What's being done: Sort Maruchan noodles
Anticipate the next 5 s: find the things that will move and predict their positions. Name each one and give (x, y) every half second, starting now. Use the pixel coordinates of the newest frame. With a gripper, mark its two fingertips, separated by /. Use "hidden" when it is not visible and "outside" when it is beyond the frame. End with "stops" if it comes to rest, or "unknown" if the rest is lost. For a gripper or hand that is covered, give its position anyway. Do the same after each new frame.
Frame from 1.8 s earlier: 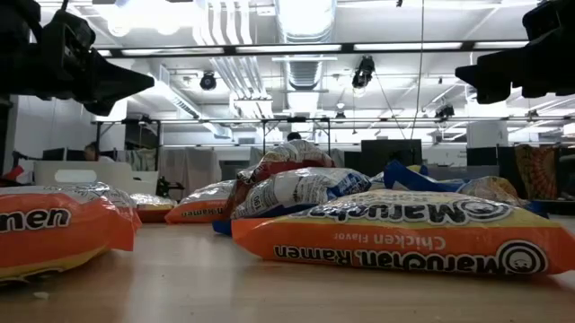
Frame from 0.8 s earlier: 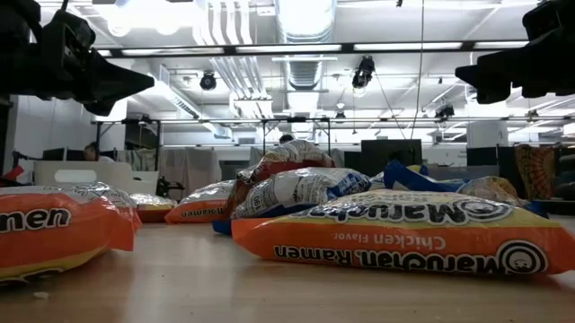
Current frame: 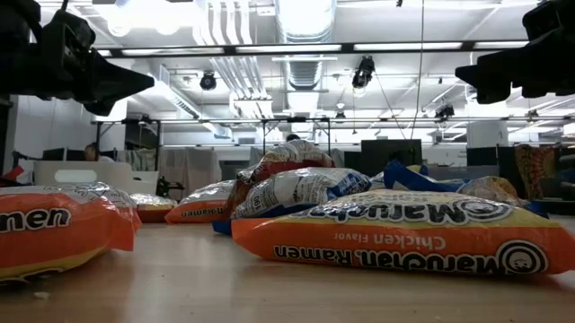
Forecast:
robot's left gripper: (152, 83)/(152, 83) (152, 83)/(152, 83) (152, 83)/(152, 83) (152, 83)/(152, 83) (153, 74)/(152, 73) outside outside (234, 2)/(234, 1) (266, 47)/(266, 47) (266, 52)/(266, 52) (244, 42)/(244, 42)
robot's right gripper: (481, 82)/(461, 88) (481, 82)/(461, 88) (481, 82)/(461, 88) (481, 82)/(461, 88) (469, 72)/(457, 95) (454, 38)/(443, 65) (424, 74)/(428, 94) (418, 91)/(426, 106) (410, 125)/(420, 138) (393, 114)/(402, 130) (380, 123)/(393, 136)

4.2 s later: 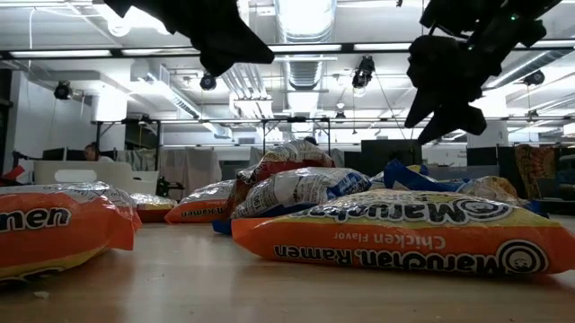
blue and yellow ramen packet: (385, 186) (385, 186) (385, 186) (384, 186) (383, 188) (383, 189) (381, 183) (381, 181) (380, 181) (378, 177) (377, 175)
robot's left gripper: (270, 59)/(270, 59) (262, 36)/(261, 36) (232, 57)/(232, 57) (217, 79)/(217, 79) (212, 84)/(212, 84) (221, 72)/(221, 72) (214, 56)/(214, 56) (192, 39)/(192, 39) stops
robot's right gripper: (407, 127)/(416, 141) (387, 112)/(397, 128) (372, 123)/(386, 140) (355, 140)/(367, 155) (373, 180)/(385, 192) (366, 192)/(368, 194) (336, 110)/(336, 110) (355, 126)/(363, 135) (356, 167)/(376, 188) (354, 180)/(361, 187) (349, 140)/(349, 140)

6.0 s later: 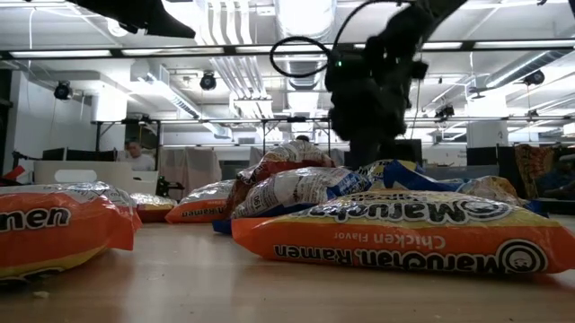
blue and yellow ramen packet: (377, 181) (362, 166) (323, 125) (310, 130) (311, 151) (312, 164) (313, 176) stops
dark red ramen packet: (278, 175) (265, 175) (243, 183) (235, 187) (234, 187) (234, 187) (234, 187) (233, 188) (225, 191) (221, 194) (221, 194)
orange ramen packet: (211, 203) (211, 203) hidden hidden hidden hidden hidden hidden hidden (150, 109) (131, 160)
robot's left gripper: (193, 34)/(193, 34) (194, 32)/(194, 32) (194, 31)/(194, 30) (195, 22)/(195, 22) (195, 23)/(195, 23) (205, 35)/(205, 35) (227, 111)/(229, 109) (235, 197)/(239, 201) (239, 185)/(239, 185) (158, 97)/(158, 97) (127, 115)/(131, 118)
robot's right gripper: (352, 173)/(372, 196) (348, 189)/(353, 196) (312, 112)/(312, 112) (302, 107)/(302, 107) (301, 158)/(303, 159) (316, 120)/(327, 121) (338, 71)/(345, 85) (373, 79)/(377, 98) (377, 77)/(379, 96) stops

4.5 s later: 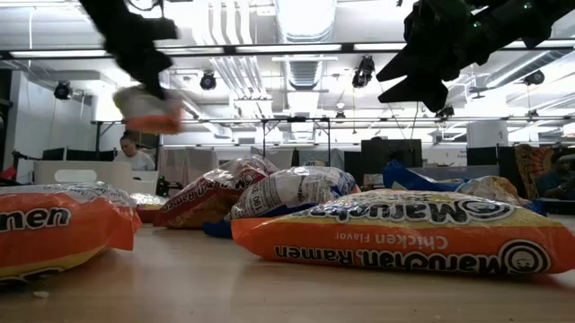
orange ramen packet: (150, 109) (131, 160) (126, 174) hidden (126, 174) stops
red and yellow ramen packet: (148, 208) (148, 208) (148, 208) (147, 205) (232, 119) (335, 77) (393, 114) (411, 142) (411, 157) (411, 173) (411, 176)
robot's left gripper: (158, 97)/(158, 97) (127, 115)/(131, 118) (156, 149)/(155, 147) (130, 218)/(120, 226) (222, 132)/(222, 132) (333, 50)/(333, 50) (387, 103)/(389, 103) (399, 110)/(410, 107) (362, 52)/(371, 43) outside outside
robot's right gripper: (378, 78)/(379, 96) (378, 77)/(379, 95) (378, 77)/(379, 95) (382, 72)/(381, 92) (405, 73)/(398, 94) outside outside outside outside (420, 107)/(434, 124) (413, 170)/(431, 180)

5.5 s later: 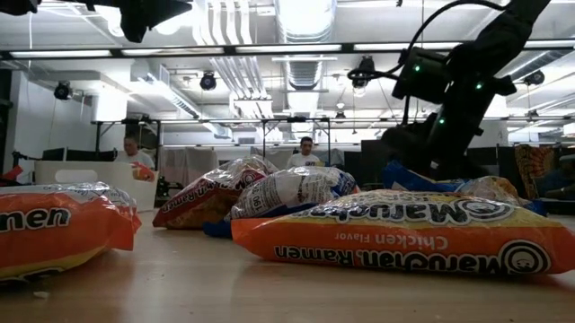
blue and yellow ramen packet: hidden hidden (329, 109) (312, 155) (308, 166) stops
orange ramen packet: hidden hidden hidden hidden hidden hidden hidden (265, 144) (153, 142) (83, 149) (77, 162)
robot's left gripper: (192, 7)/outside (188, 28)/(195, 14) (188, 34)/(195, 20) (190, 35)/(197, 20) (209, 77)/(217, 60) (284, 158)/(298, 153) (305, 202)/(317, 205) (258, 130)/(258, 130) (125, 99)/(125, 99) (98, 128)/(105, 130) (171, 84)/(182, 82)
robot's right gripper: (403, 207)/(419, 211) (395, 172)/(395, 173) (349, 90)/(349, 90) (305, 117)/(312, 121) (326, 102)/(338, 107) (365, 56)/(372, 72) (389, 40)/(391, 62) (390, 32)/(390, 56) (387, 30)/(388, 53) (377, 38)/(384, 62) (346, 142)/(360, 143)

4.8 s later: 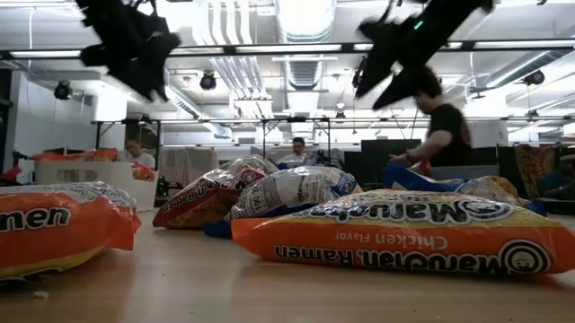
red and white ramen packet: (340, 197) (340, 197) (345, 196) (347, 198) (347, 199) (347, 199) (351, 196) (386, 188) (429, 180) (447, 177) (447, 177)
robot's left gripper: (155, 99)/(167, 98) (176, 78)/(186, 75) (187, 61)/(194, 57) (192, 59)/(198, 55) (207, 72)/(213, 70) stops
robot's right gripper: (356, 100)/(371, 109) (335, 179)/(347, 177) (337, 192)/(337, 192) (392, 111)/(392, 111) (357, 124)/(362, 128) (325, 191)/(343, 194) (332, 203)/(335, 203) (370, 131)/(370, 131) (436, 139)/(439, 137) (422, 141)/(431, 138) (429, 174)/(429, 174)

